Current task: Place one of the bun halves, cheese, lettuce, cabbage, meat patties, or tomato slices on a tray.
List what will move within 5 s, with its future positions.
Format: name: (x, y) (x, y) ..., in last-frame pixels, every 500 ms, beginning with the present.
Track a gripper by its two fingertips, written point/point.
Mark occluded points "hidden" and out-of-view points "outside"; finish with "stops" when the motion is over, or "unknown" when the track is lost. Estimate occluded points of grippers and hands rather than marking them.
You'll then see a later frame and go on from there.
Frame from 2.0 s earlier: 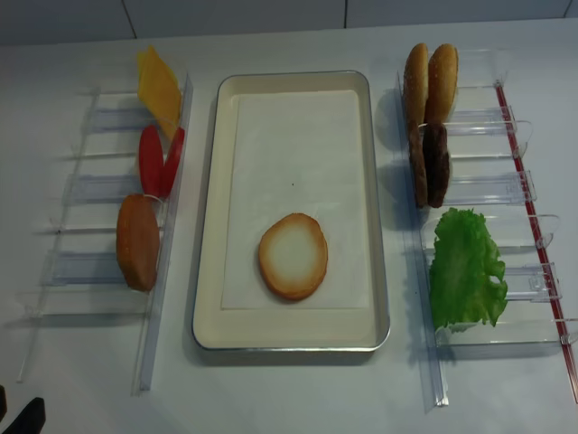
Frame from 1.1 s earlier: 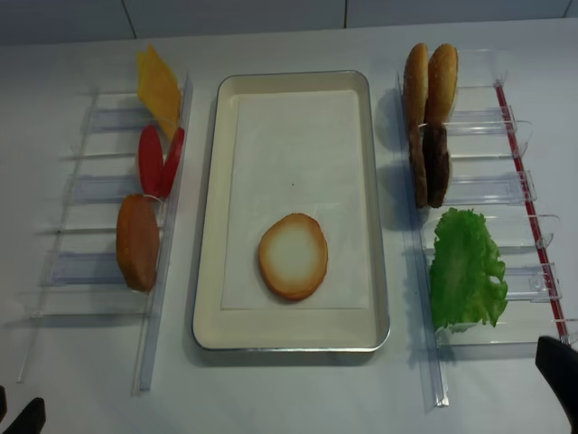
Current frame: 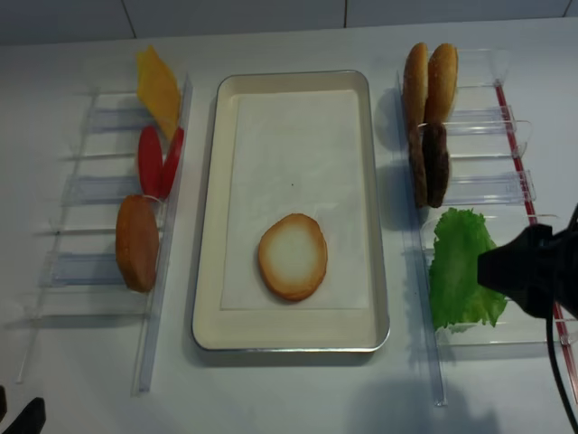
round green lettuce leaf: (458, 269) (458, 269) (456, 269) (456, 269) (454, 270) (438, 255) (353, 240) (287, 228) (279, 241) (290, 257) (291, 243)
right gripper: (480, 278)/(499, 274) (447, 286)/(472, 281) (432, 274)/(458, 274) (433, 271)/(454, 272) (438, 270)/(449, 271) (433, 252)/(440, 253) (355, 234)/(361, 237) (287, 219)/(293, 223) (280, 229)/(286, 233) (302, 244)/(306, 249) (303, 233)/(307, 238)

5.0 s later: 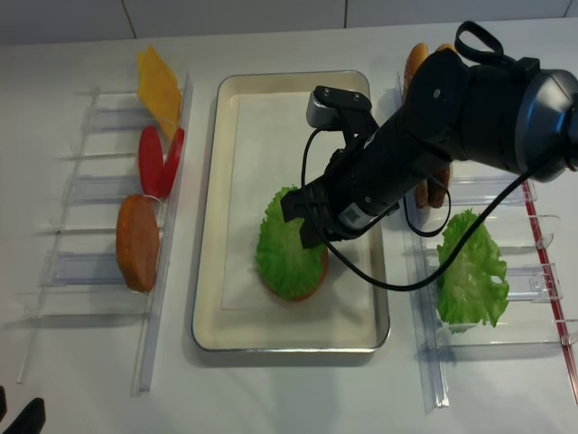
round green lettuce leaf: (291, 243) (292, 244) (292, 251) (292, 256) (295, 255) stops
right gripper: (303, 233)/(307, 238) (303, 234)/(308, 238) (303, 241)/(308, 246) (303, 247)/(308, 251) (301, 251)/(313, 256) (318, 248)/(337, 250) (337, 232)/(361, 226) (368, 201)/(394, 197) (445, 187)/(476, 193) (555, 312)/(574, 323) outside

